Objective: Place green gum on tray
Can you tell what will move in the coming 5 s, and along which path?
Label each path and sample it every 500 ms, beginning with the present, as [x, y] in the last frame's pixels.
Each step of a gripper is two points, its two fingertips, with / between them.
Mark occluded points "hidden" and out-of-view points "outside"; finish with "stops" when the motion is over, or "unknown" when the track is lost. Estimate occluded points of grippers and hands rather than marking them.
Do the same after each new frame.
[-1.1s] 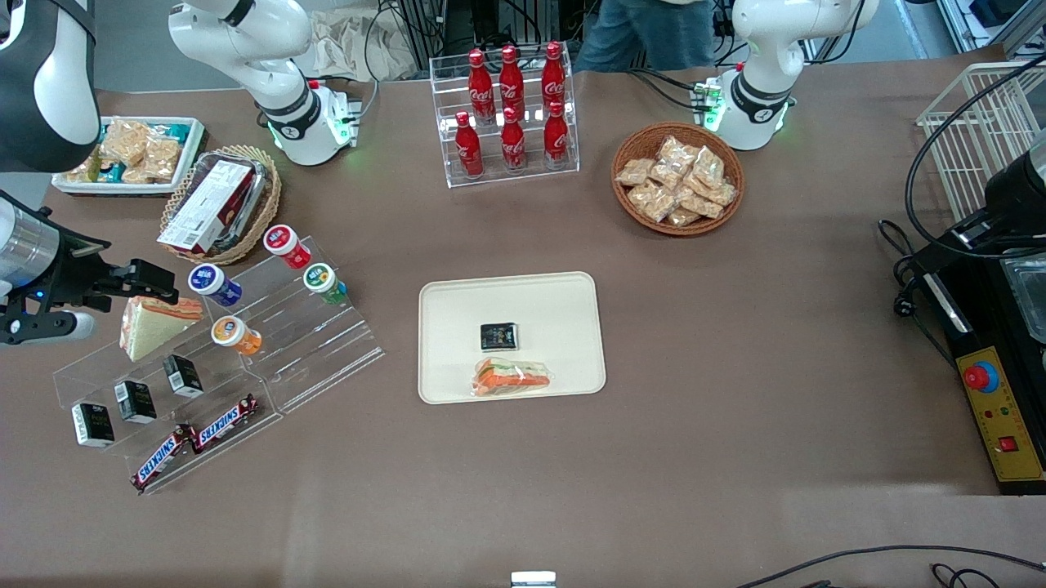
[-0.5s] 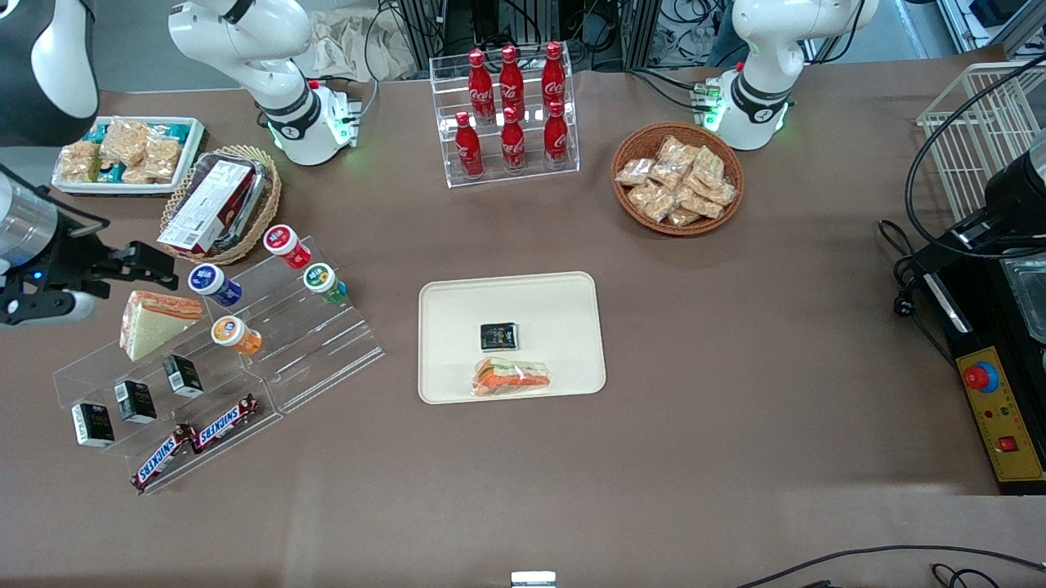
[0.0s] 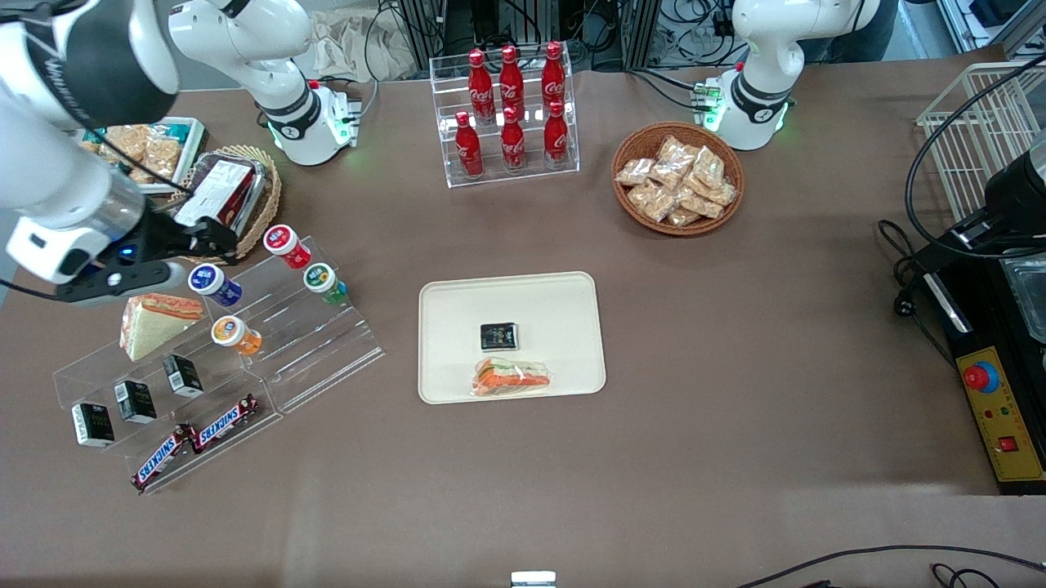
green gum bottle: [325, 283] [325, 283] [325, 283] [325, 283] [325, 283] [325, 283] [325, 283] [323, 282] [317, 279] [337, 273] [383, 270]
gripper: [173, 272]/[233, 259] [231, 269]/[285, 253] [263, 275]/[313, 257] [274, 277]/[321, 260] [286, 272]/[331, 254] [297, 280]/[339, 262] [304, 282]/[340, 267] [310, 281]/[336, 270] [298, 278]/[326, 266] [304, 267]/[334, 257] [370, 259]/[400, 253]

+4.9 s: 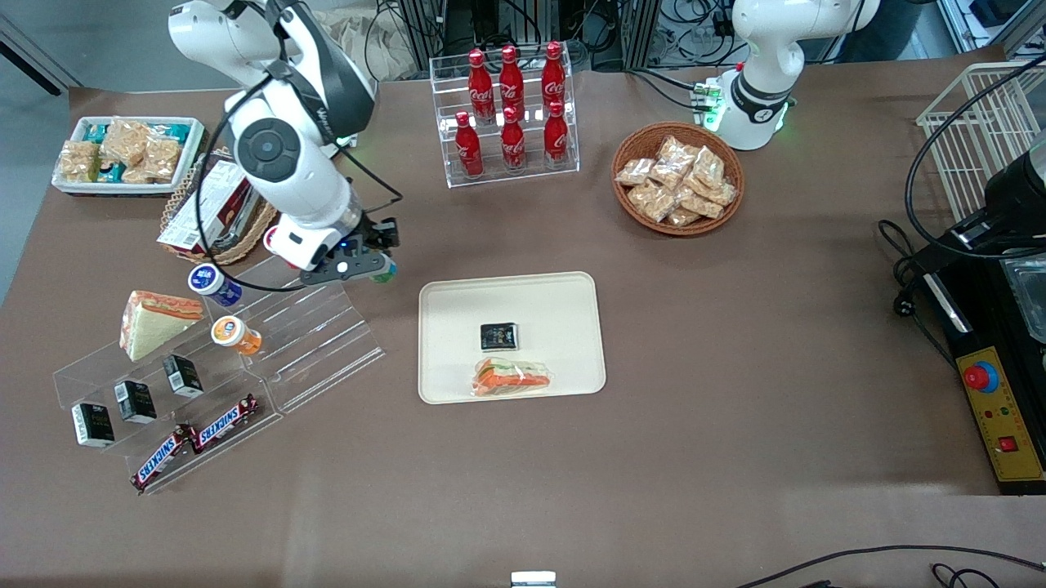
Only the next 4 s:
green gum bottle: [376, 266] [407, 281] [438, 295] [437, 304] stops
gripper: [357, 257]/[387, 251] [404, 266]/[432, 261] [423, 284]/[450, 280] [428, 297]/[453, 293] [423, 302]/[450, 298] [414, 308]/[456, 300] [395, 309]/[443, 301] [317, 302]/[371, 299] [187, 304]/[245, 304]

